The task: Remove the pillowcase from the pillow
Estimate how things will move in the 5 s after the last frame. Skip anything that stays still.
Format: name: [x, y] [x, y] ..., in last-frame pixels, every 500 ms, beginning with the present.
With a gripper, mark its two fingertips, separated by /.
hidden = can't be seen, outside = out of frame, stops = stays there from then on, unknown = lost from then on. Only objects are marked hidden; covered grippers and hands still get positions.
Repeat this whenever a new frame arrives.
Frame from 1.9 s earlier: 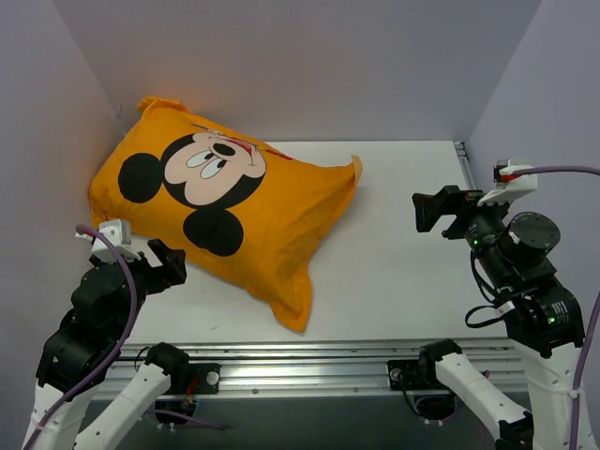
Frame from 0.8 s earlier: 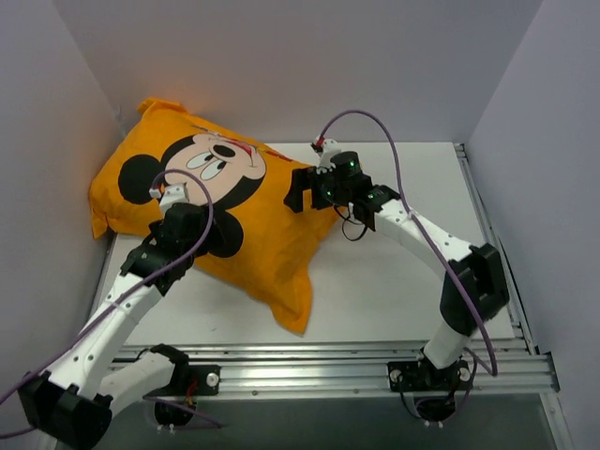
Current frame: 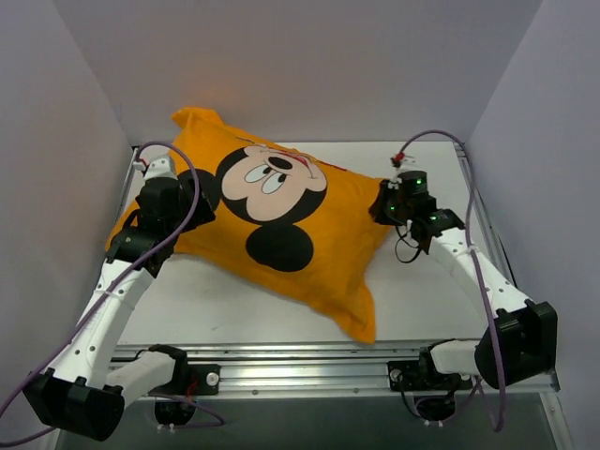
orange Mickey Mouse pillowcase: [261, 217] [292, 221] [296, 221] [302, 232] [302, 233] [304, 238] [300, 248] [302, 246] [309, 237] [342, 203] [308, 244]
robot's left gripper: [175, 215]/[208, 205] [189, 167]/[220, 159] [206, 195]/[233, 184] [236, 256]/[267, 253] [229, 198]/[260, 193] [255, 253]/[282, 247] [244, 263]/[274, 257] [244, 251]/[273, 242] [260, 259]/[284, 248] [284, 227]/[309, 217] [223, 257]/[248, 243]
robot's right gripper: [368, 210]/[368, 210] [369, 217]/[397, 224] [351, 239]/[378, 246] [356, 182]/[383, 191] [362, 212]/[387, 222] [345, 214]/[367, 225] [346, 202]/[370, 208] [336, 202]/[356, 210] [323, 205]/[323, 205] [301, 176]/[302, 176] [248, 236]/[261, 228]

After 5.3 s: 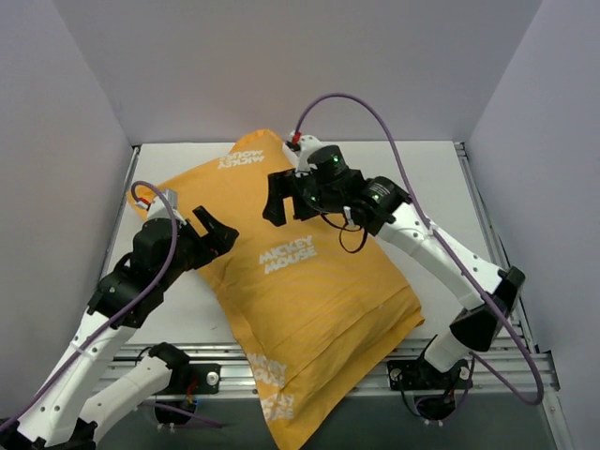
orange Mickey Mouse pillowcase: [284, 272] [283, 271] [257, 244] [240, 228] [240, 228] [239, 227] [236, 224] [233, 218] [227, 214] stops
robot's left gripper: [210, 246]/[237, 232] [226, 253]/[250, 235] [205, 214]/[231, 198] [275, 223]/[306, 241] [304, 234]/[328, 259] [304, 225]/[328, 250] [294, 216]/[320, 239] [282, 209]/[305, 225] [264, 200]/[288, 213] [269, 204]/[284, 211] [264, 207]/[264, 207]
robot's right gripper: [266, 214]/[293, 204] [320, 247]/[350, 245] [273, 196]/[300, 190] [334, 190]/[365, 192] [355, 233]/[383, 242] [333, 238]/[356, 247] [346, 242]/[346, 242] [363, 251]/[363, 251] [360, 251]/[364, 252] [290, 223]/[313, 226] [311, 236]/[311, 236]

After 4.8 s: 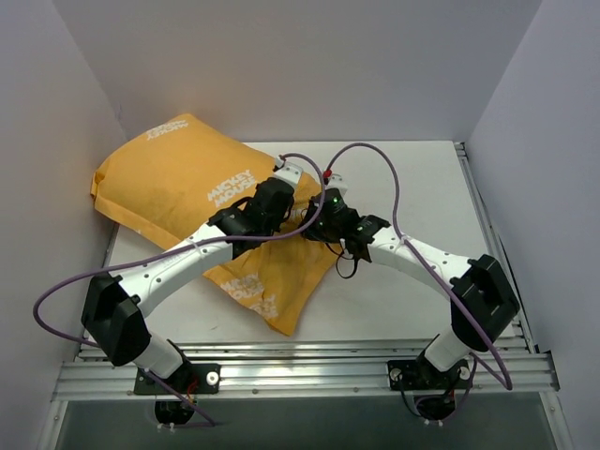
orange Mickey Mouse pillowcase: [223, 213] [225, 216] [228, 219] [233, 221] [238, 222] [234, 224] [236, 226] [236, 226] [236, 226] [236, 226] [237, 234]
white pillow: hidden [227, 213] [230, 216] [235, 218] [239, 219] [236, 221] [238, 223] [238, 223] [238, 223] [238, 223] [240, 231]
robot's left gripper: [267, 209]/[270, 210] [259, 206]/[259, 206] [261, 214]/[261, 214] [261, 220]/[261, 220] [270, 224]/[270, 224] [269, 200]/[293, 210] [337, 212]/[351, 225] [319, 213]/[338, 226] [316, 215]/[342, 230] [324, 225]/[324, 225] [308, 232]/[308, 233]
robot's right gripper: [301, 227]/[301, 227] [354, 251]/[354, 251] [342, 217]/[357, 221] [341, 220]/[359, 224] [353, 236]/[353, 236] [343, 226]/[343, 226] [336, 231]/[336, 231] [336, 233]/[336, 233] [340, 235]/[340, 235] [346, 233]/[346, 233] [362, 227]/[362, 227]

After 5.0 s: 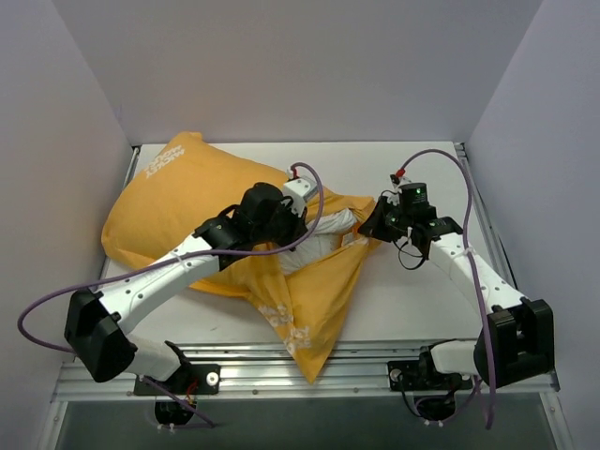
orange Mickey Mouse pillowcase: [237, 234] [238, 233] [240, 228] [238, 223] [232, 232] [220, 249] [215, 253] [215, 253] [215, 253] [214, 252] [206, 248]
white pillow: [240, 231] [241, 229] [242, 224] [239, 220] [234, 228] [223, 245] [217, 249] [217, 249] [217, 249] [217, 249] [208, 244]
robot's left gripper: [306, 233]/[306, 233] [314, 214]/[314, 214] [336, 192]/[336, 192] [337, 189]/[337, 189] [317, 176]/[317, 176] [302, 171]/[302, 171] [288, 192]/[309, 194] [316, 205]/[343, 223] [321, 232]/[324, 235] [322, 229]/[322, 229] [321, 223]/[321, 223]
robot's right gripper: [362, 229]/[362, 229] [361, 239]/[366, 240] [345, 229]/[366, 233] [320, 237]/[344, 243] [354, 259]/[360, 263] [352, 257]/[356, 260] [338, 260]/[338, 260] [334, 255]/[334, 255] [336, 254]/[336, 254] [349, 263]/[349, 263] [351, 266]/[351, 266]

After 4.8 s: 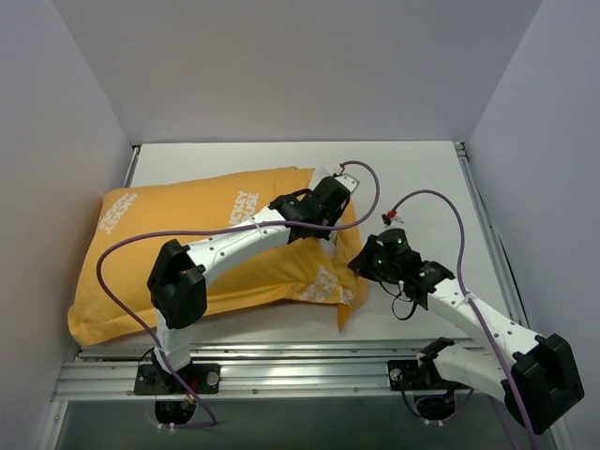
orange Mickey Mouse pillowcase: [213, 251] [194, 242] [199, 244] [204, 246] [207, 249] [209, 249] [211, 250] [213, 252] [215, 253] stops
white pillow: [216, 247] [197, 238] [201, 240] [206, 243] [209, 245] [212, 245] [214, 246] [217, 247] [220, 248] stops
robot's left gripper: [321, 224]/[321, 224] [292, 182]/[292, 182] [304, 194]/[304, 194] [315, 213]/[315, 213] [315, 219]/[315, 219] [308, 214]/[308, 214] [302, 201]/[302, 201] [305, 177]/[305, 177] [312, 190]/[328, 190] [242, 210]/[274, 207] [212, 249]/[242, 242]
robot's right gripper: [350, 265]/[350, 265] [365, 302]/[365, 302] [354, 248]/[360, 250] [324, 233]/[347, 239] [334, 257]/[334, 257] [344, 263]/[344, 263] [348, 268]/[348, 268] [337, 271]/[337, 271] [350, 261]/[375, 264] [353, 242]/[380, 246] [322, 241]/[345, 238]

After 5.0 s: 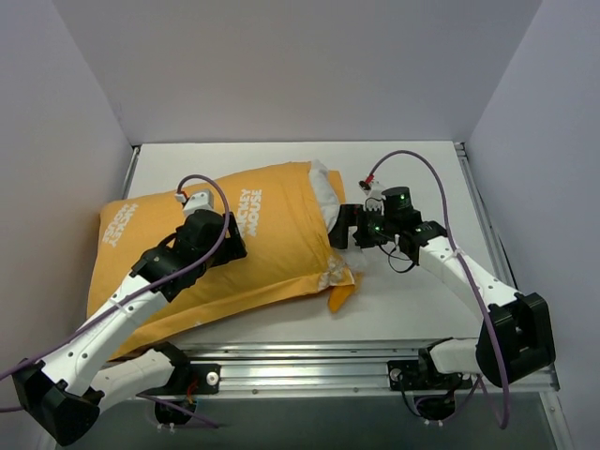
orange Mickey Mouse pillowcase: [217, 251] [236, 226] [261, 215] [272, 211] [272, 211] [279, 213] [278, 214] [275, 214] [291, 221] [358, 204] [371, 199]
white pillow: [222, 247] [238, 224] [263, 213] [273, 208] [273, 208] [282, 211] [282, 214] [281, 223] [291, 239] [343, 211] [357, 201]
robot's left gripper: [212, 250]/[242, 243] [233, 217]/[262, 216] [247, 198]/[276, 194] [242, 270]/[262, 258] [263, 253]/[263, 253] [236, 221]/[236, 221] [237, 222]/[238, 221] [195, 224]/[223, 210] [235, 222]/[265, 219] [277, 179]/[307, 177] [250, 201]/[280, 196]
robot's right gripper: [324, 241]/[347, 238] [310, 269]/[310, 269] [310, 261]/[310, 261] [309, 255]/[309, 255] [309, 256]/[310, 255] [360, 233]/[361, 233] [342, 251]/[344, 251] [348, 216]/[377, 214] [312, 275]/[327, 268] [309, 257]/[325, 254] [314, 206]/[342, 204]

